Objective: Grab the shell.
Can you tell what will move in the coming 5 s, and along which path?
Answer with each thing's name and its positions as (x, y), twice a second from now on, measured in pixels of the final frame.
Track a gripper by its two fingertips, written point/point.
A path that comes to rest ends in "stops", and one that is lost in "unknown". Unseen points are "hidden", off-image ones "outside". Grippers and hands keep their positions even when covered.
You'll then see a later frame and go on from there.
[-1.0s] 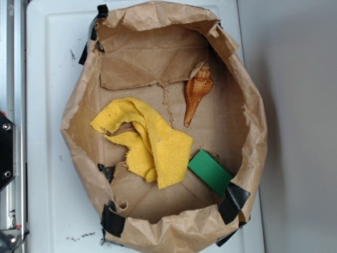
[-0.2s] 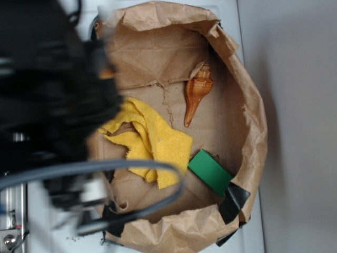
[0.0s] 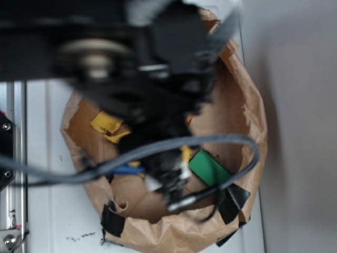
black robot gripper: (138, 108)/(167, 177) (154, 74)/(197, 144) (155, 66)/(203, 136) (152, 60)/(199, 118) (149, 54)/(195, 99) (149, 52)/(194, 87) (163, 63)/(209, 98) (174, 74)/(219, 108) (167, 81)/(211, 119) (151, 96)/(190, 135) (165, 100)/(203, 135)

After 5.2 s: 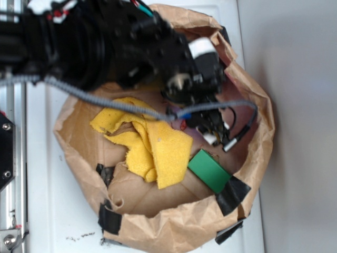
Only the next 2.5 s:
orange-brown spiral shell: (201, 95) (202, 95) (200, 92) (199, 95) (199, 98) (165, 111)
yellow cloth: (148, 141) (148, 141) (148, 141) (148, 141) (148, 141) (135, 151)
black robot gripper: (171, 101)/(209, 135) (159, 82)/(198, 117) (177, 84)/(213, 113) (181, 87)/(213, 113) (184, 90)/(213, 113) (151, 103)/(177, 130)

